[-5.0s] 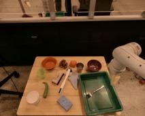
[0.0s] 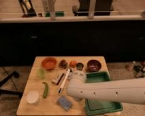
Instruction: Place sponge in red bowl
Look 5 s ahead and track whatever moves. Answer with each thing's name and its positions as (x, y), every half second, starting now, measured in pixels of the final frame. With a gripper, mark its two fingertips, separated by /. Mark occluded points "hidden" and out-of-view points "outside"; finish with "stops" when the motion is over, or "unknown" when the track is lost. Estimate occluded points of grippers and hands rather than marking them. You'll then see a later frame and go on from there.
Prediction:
robot's right gripper: (82, 106)/(72, 90) (79, 108)/(68, 93) (77, 109)/(67, 94) (76, 110)/(65, 95) (74, 111)/(63, 96) (73, 111)/(62, 97) (72, 112)/(61, 97) (71, 112)/(60, 98) (70, 112)/(59, 98) (70, 112)/(59, 99) (69, 112)/(59, 99)

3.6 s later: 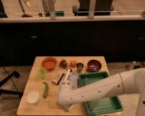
robot's right gripper: (71, 112)/(60, 98) (70, 112)/(59, 98) (70, 112)/(59, 99) (69, 112)/(59, 99) (69, 112)/(58, 99) (68, 112)/(58, 99) (68, 112)/(58, 99) (68, 112)/(58, 99) (68, 112)/(58, 99) (68, 112)/(58, 99) (65, 109)/(60, 103)

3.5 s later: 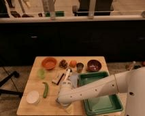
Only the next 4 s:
robot's right gripper: (68, 112)/(58, 99) (68, 112)/(58, 99) (68, 112)/(58, 99) (65, 109)/(60, 103) (62, 106)/(61, 105) (61, 105)/(61, 105) (62, 105)/(61, 104) (63, 104)/(62, 103) (64, 102)/(63, 101)

